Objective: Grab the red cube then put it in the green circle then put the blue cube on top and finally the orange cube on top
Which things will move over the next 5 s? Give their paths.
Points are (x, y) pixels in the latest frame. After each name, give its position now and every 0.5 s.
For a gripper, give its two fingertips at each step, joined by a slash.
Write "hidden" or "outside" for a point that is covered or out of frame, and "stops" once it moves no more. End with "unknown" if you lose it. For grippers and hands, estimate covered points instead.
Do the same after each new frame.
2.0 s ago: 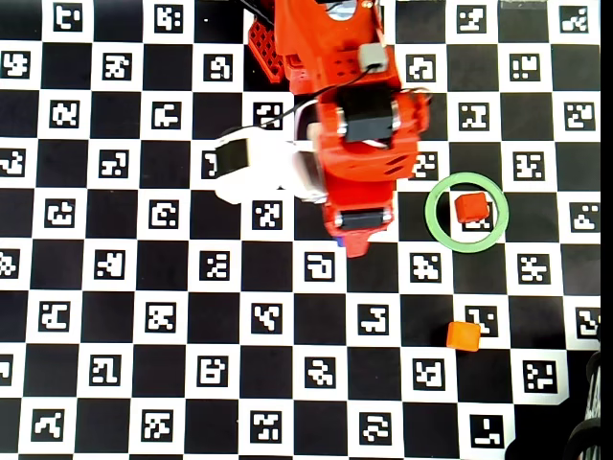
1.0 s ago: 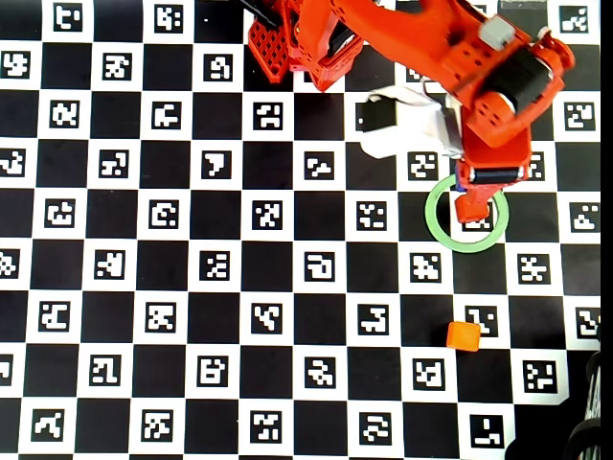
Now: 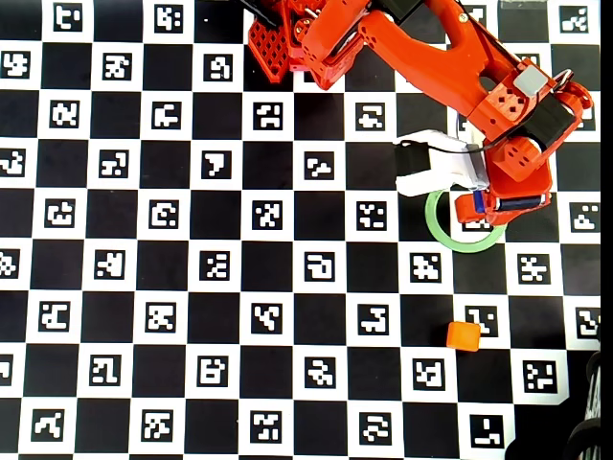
blue cube: (489, 198) (487, 200) (479, 201) (471, 205) (475, 204) (482, 201) (480, 203) (477, 204) stops
red robot gripper: (495, 219)/(489, 186) (494, 221)/(487, 187) (487, 222)/(480, 188) (479, 225)/(472, 192) (483, 225)/(476, 191) (490, 222)/(482, 188) (488, 223)/(480, 189) (485, 225)/(477, 191) stops

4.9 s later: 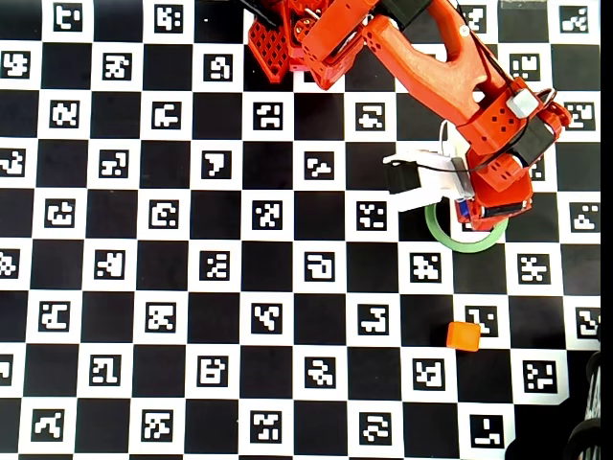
red robot gripper: (482, 226)/(474, 190) (482, 239)/(473, 190) (479, 229)/(469, 181) (500, 229)/(484, 173) (503, 266)/(489, 208) (507, 303)/(493, 243) (504, 338)/(494, 276) (487, 363)/(483, 303) (466, 378)/(467, 318) (465, 380)/(467, 320) (462, 381)/(466, 321)

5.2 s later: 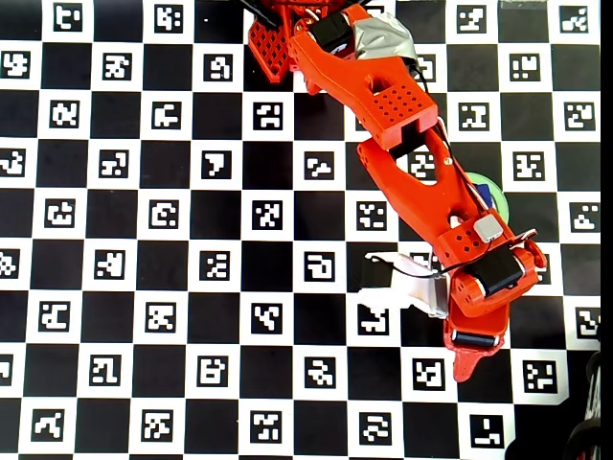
orange cube: hidden (464, 336) (464, 336) (458, 324) (446, 287) (442, 253) (435, 220) (450, 200) (468, 180) (484, 179) (495, 184)
red robot gripper: (459, 380)/(466, 321) (466, 379)/(470, 320) (468, 358)/(469, 321) (464, 347)/(465, 312) (456, 311)/(452, 275) (454, 277)/(446, 241) (449, 243)/(439, 207) (463, 222)/(454, 186) (480, 202)/(472, 166) (496, 201)/(488, 164) (508, 206)/(499, 170)

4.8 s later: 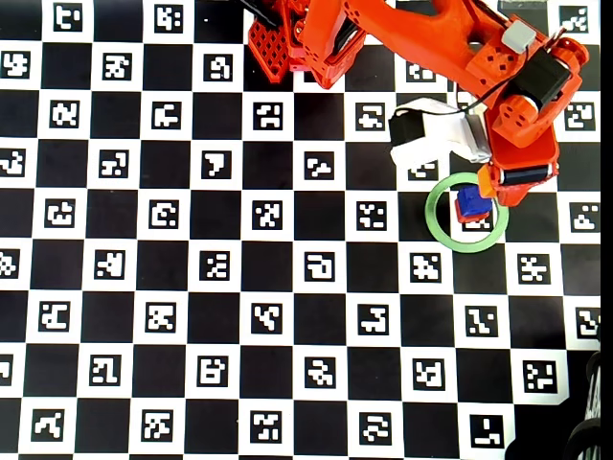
orange cube: (494, 180) (497, 191) (486, 196) (482, 197) (482, 196) stops
red robot gripper: (507, 202)/(498, 166) (509, 212)/(500, 176) (498, 217)/(489, 181) (495, 218)/(486, 183) (495, 217)/(485, 182) (495, 215)/(485, 180) (495, 213)/(485, 179) (496, 214)/(486, 178) (497, 218)/(486, 178) (497, 230)/(488, 178) (497, 236)/(488, 175)

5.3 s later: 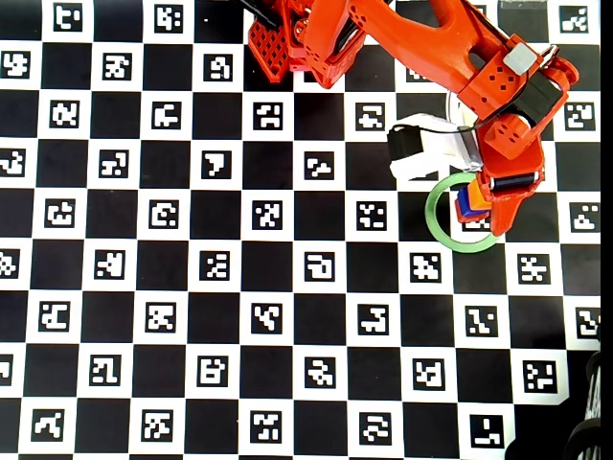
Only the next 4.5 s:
red robot gripper: (497, 235)/(488, 172) (490, 236)/(481, 172) (447, 247)/(440, 183) (363, 256)/(358, 207) (314, 243)/(305, 226) (306, 231)/(298, 222) (303, 214)/(295, 210) (309, 189)/(302, 187) (315, 172)/(308, 171) (318, 167)/(311, 166)

